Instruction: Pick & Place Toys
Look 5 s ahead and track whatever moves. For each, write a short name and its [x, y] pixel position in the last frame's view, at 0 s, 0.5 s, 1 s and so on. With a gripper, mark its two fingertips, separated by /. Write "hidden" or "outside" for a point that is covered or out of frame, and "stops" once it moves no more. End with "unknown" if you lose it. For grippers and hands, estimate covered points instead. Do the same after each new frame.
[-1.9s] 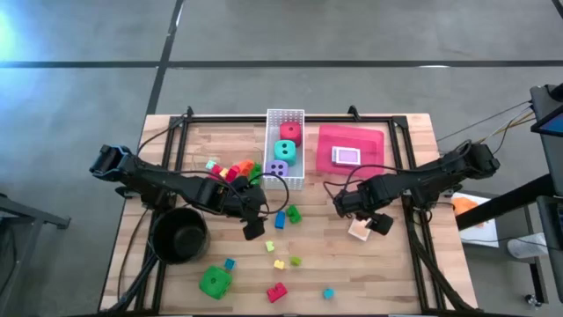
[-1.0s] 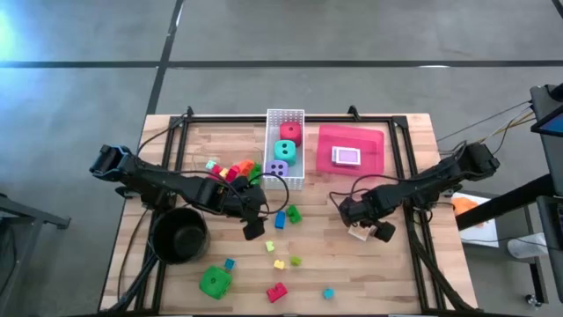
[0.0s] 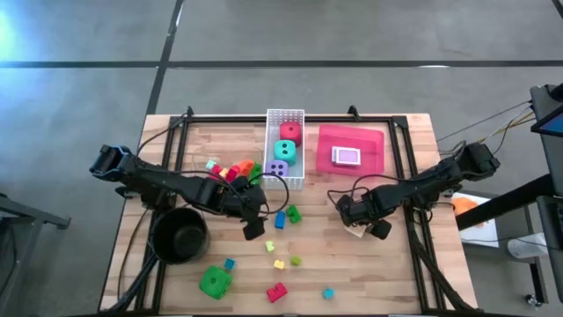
small white picture card pack: [356, 227] [355, 227] [352, 225] [348, 213] [344, 197] [340, 181] [310, 200] [304, 207] stops
robot's right gripper: [345, 217]/[364, 230] [345, 220]/[363, 231] [346, 220]/[360, 229] [341, 218]/[354, 225] [335, 206]/[346, 204] [335, 195]/[344, 186] [341, 188]/[348, 181] [339, 187]/[341, 185] [324, 194]/[326, 193] [314, 201]/[317, 201] [307, 206]/[312, 205]

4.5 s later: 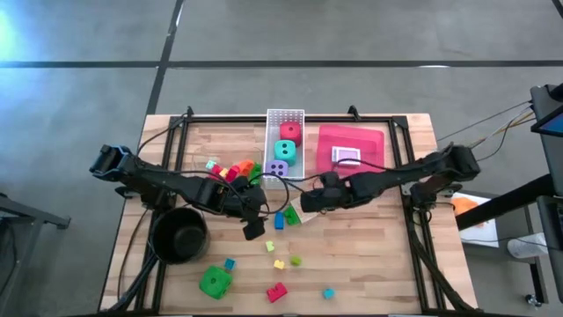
robot's right gripper: [314, 202]/[317, 202] [306, 207]/[311, 205] [298, 206]/[318, 199] [296, 210]/[314, 202] [294, 213]/[312, 206] [297, 216]/[314, 207] [298, 216]/[316, 208] [300, 217]/[316, 208] [302, 219]/[317, 207] stops

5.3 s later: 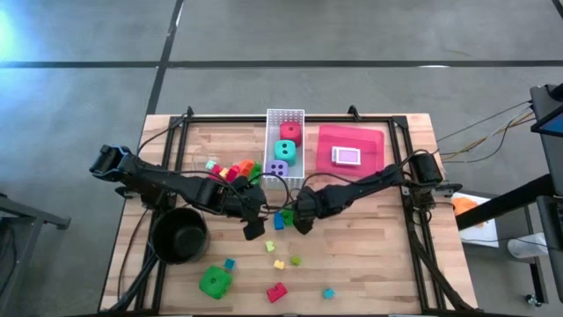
small white picture card pack: hidden hidden [315, 208] [325, 198] [337, 176] [347, 154] [350, 144] [345, 146] [344, 150] [344, 154] [345, 156]
robot's right gripper: [305, 216]/[315, 206] [309, 221]/[319, 210] [314, 220]/[325, 210] [327, 217]/[339, 209] [333, 193]/[346, 188] [341, 168]/[355, 168] [344, 158]/[358, 159] [338, 159]/[353, 157] [338, 163]/[352, 161] stops

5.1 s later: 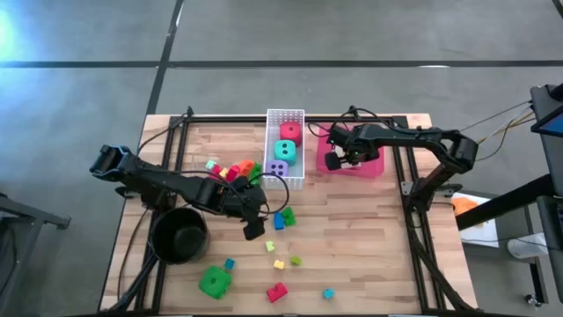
robot's left gripper: [260, 198]/[267, 219] [260, 198]/[267, 219] [260, 198]/[267, 219] [260, 198]/[267, 219] [260, 198]/[267, 219] [261, 198]/[268, 219] [275, 206]/[278, 229] stops
robot's right gripper: [337, 165]/[355, 161] [337, 162]/[356, 158] [336, 179]/[352, 168] [333, 198]/[344, 180] [337, 246]/[341, 222] [343, 272]/[340, 247] [340, 286]/[333, 261] [336, 295]/[329, 270] [334, 309]/[325, 284] [332, 302]/[326, 287] [329, 297]/[327, 292]

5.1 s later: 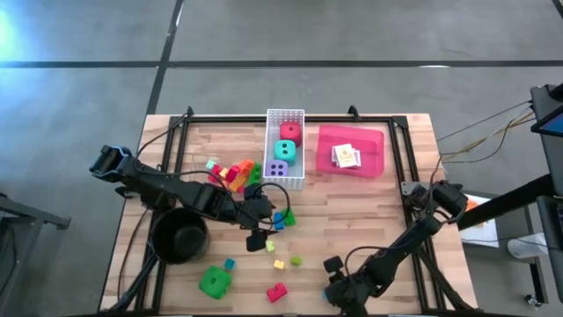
small teal block: [327, 294] [323, 275] [312, 236] [304, 211] [300, 205] [299, 204] hidden hidden hidden hidden hidden
robot's left gripper: [276, 209]/[278, 232] [277, 209]/[282, 231] [294, 206]/[302, 219] [299, 203]/[308, 214] [304, 203]/[311, 211] [306, 204]/[310, 208] [305, 206]/[308, 211] [282, 188]/[287, 193] [237, 163]/[244, 166] [230, 171]/[236, 175] [232, 177]/[238, 182]
robot's right gripper: [329, 297]/[327, 292] [323, 278]/[322, 272] [312, 230]/[314, 224] [303, 212]/[304, 207] [299, 206]/[301, 201] [299, 206]/[301, 201] [296, 216]/[299, 203] [296, 221]/[305, 197] [308, 242]/[315, 220] [313, 247]/[319, 225] [313, 249]/[320, 227]

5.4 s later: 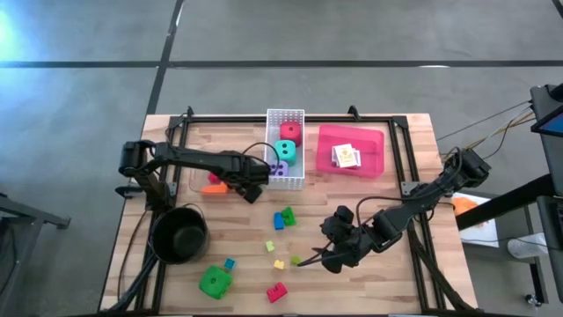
clear tray of colourful blocks: [227, 175] [224, 181] [224, 181] [226, 184] stops
robot's left gripper: [234, 182]/[239, 186] [237, 186]/[243, 191] [237, 186]/[244, 192] [237, 187]/[244, 193] [235, 189]/[247, 201] [230, 187]/[243, 200] [226, 217]/[232, 235] [229, 243]/[228, 265] [235, 271]/[232, 284] [219, 292]/[215, 302] [231, 274]/[229, 284]

